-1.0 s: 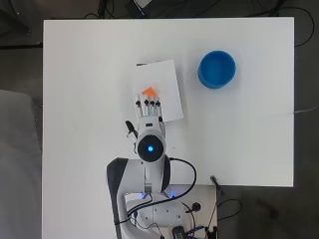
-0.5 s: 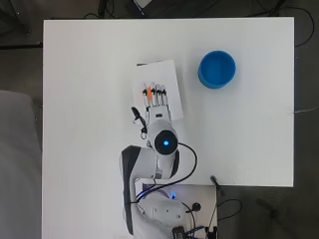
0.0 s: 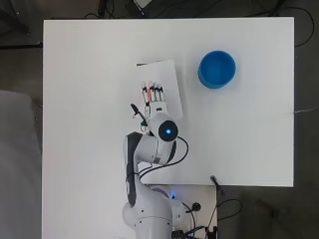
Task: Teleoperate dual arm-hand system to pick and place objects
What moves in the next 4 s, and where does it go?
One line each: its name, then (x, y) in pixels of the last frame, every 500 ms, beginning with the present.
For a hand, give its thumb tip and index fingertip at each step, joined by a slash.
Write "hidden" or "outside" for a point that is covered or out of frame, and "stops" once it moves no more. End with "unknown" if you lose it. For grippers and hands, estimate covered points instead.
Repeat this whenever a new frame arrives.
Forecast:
orange block: (150, 94) (150, 96) (150, 99) (156, 91) (213, 93) (207, 63) (221, 47) hidden hidden
five-fingered robot hand: (132, 104)/(144, 82) (137, 103)/(145, 86) (142, 102)/(147, 91) (148, 95)/(152, 80) (204, 93)/(214, 76) (199, 66)/(209, 47) (215, 48)/(224, 24) (207, 59)/(217, 43) (180, 64)/(199, 41)

